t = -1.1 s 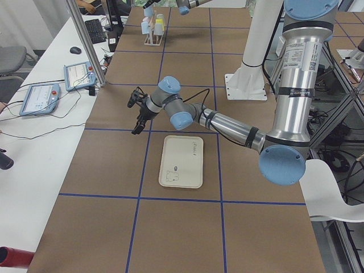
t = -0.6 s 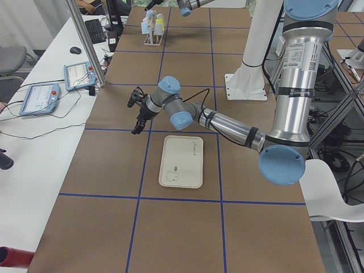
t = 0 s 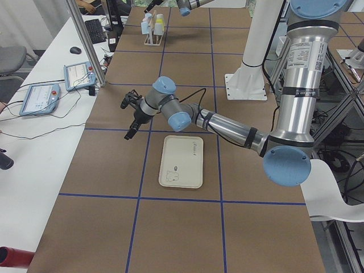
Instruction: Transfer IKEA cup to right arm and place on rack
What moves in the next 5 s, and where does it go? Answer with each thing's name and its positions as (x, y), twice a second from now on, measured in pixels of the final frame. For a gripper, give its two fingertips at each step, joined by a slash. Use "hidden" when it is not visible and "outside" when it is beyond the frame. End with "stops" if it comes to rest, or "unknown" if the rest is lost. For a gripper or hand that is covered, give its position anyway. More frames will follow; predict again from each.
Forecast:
robot's left gripper: (127, 138)/(133, 126) (126, 152)/(134, 137) (139, 165)/(145, 147) (146, 181)/(151, 161) (152, 184)/(158, 164) (158, 187)/(163, 167) (157, 185)/(163, 165) (157, 185)/(163, 165) (157, 184)/(163, 164) (156, 180)/(163, 160) (155, 171)/(163, 152)
robot's right gripper: (144, 11)/(148, 6) (148, 4)/outside outside outside outside stops

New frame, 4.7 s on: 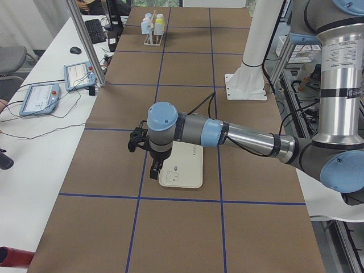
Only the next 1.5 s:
robot's left gripper: (156, 176)/(163, 157) (155, 169)/(163, 150) stops

